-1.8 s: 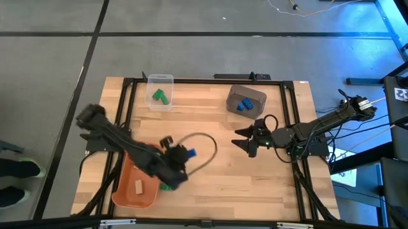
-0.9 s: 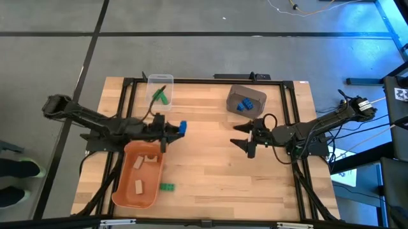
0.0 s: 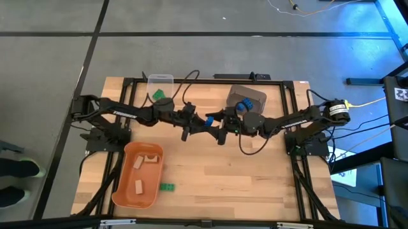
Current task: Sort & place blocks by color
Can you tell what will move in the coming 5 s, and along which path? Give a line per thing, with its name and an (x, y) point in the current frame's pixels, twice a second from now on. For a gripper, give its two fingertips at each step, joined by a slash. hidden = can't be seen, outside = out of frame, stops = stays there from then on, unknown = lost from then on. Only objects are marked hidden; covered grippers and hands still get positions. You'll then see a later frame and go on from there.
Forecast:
blue toy brick: (209, 122) (208, 118) (229, 106) (244, 97) (240, 101) (234, 105) stops
robot's left gripper: (210, 126)/(209, 130) (209, 123)/(208, 127) (203, 111)/(200, 116) (181, 77)/(183, 85) (180, 79)/(183, 86) (181, 82)/(183, 90) (181, 85)/(183, 93) (194, 141)/(194, 152) (185, 186)/(184, 191) (173, 190)/(173, 190) (169, 190)/(169, 190)
robot's right gripper: (202, 127)/(205, 116) (203, 122)/(204, 118) (216, 109)/(218, 105) (243, 99)/(247, 96) (244, 99)/(249, 98) (241, 98)/(251, 95) (229, 103)/(234, 95) (229, 100)/(234, 93) (229, 100)/(235, 93) (231, 103)/(237, 97) (231, 102)/(238, 95)

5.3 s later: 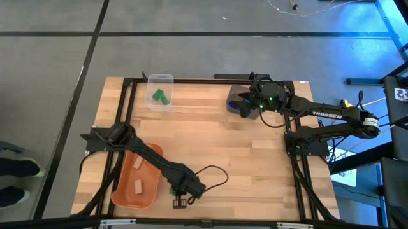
green toy brick: (175, 190) hidden (195, 149) (195, 149) (193, 151) hidden hidden hidden (189, 105) (173, 88) (163, 92)
robot's left gripper: (179, 190)/(179, 190) (202, 160)/(202, 160) (202, 142)/(202, 142) (199, 140)/(202, 146) (193, 145)/(198, 155) (190, 146)/(194, 156) (194, 144)/(196, 154) (192, 133)/(194, 138) (187, 106)/(189, 111) (175, 96)/(178, 99) (156, 89)/(160, 90)
robot's right gripper: (231, 102)/(238, 95) (231, 102)/(238, 95) (231, 102)/(238, 95) (231, 102)/(238, 95) (231, 102)/(238, 95) (231, 102)/(238, 95) (231, 102)/(238, 95) (232, 104)/(239, 98) (231, 108)/(238, 101) (223, 107)/(228, 99) (213, 106)/(219, 101)

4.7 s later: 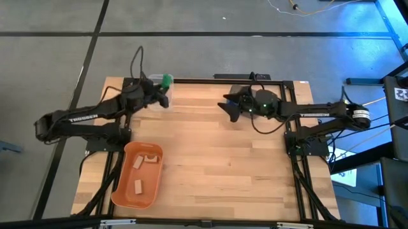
green toy brick: (166, 81) (161, 99) (159, 101) stops
robot's left gripper: (166, 85)/(170, 87) (155, 94)/(159, 95) (152, 94)/(160, 97) (162, 83)/(169, 88) (169, 97)/(170, 104) (170, 110)/(170, 114) (164, 112)/(164, 112) (161, 119)/(161, 119) (162, 124)/(162, 124) stops
robot's right gripper: (218, 104)/(224, 96) (212, 106)/(218, 101) (212, 105)/(218, 101) (213, 102)/(218, 97) (218, 102)/(221, 94) (220, 112)/(219, 103) (219, 109)/(219, 108) (219, 108)/(219, 108) (221, 107)/(221, 107) (224, 108)/(224, 108) (238, 116)/(238, 116)

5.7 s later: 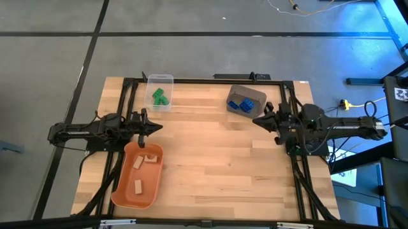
robot's right gripper: (252, 121)/(252, 121) (264, 122)/(264, 122) (257, 128)/(257, 128) (255, 131)/(255, 131) stops

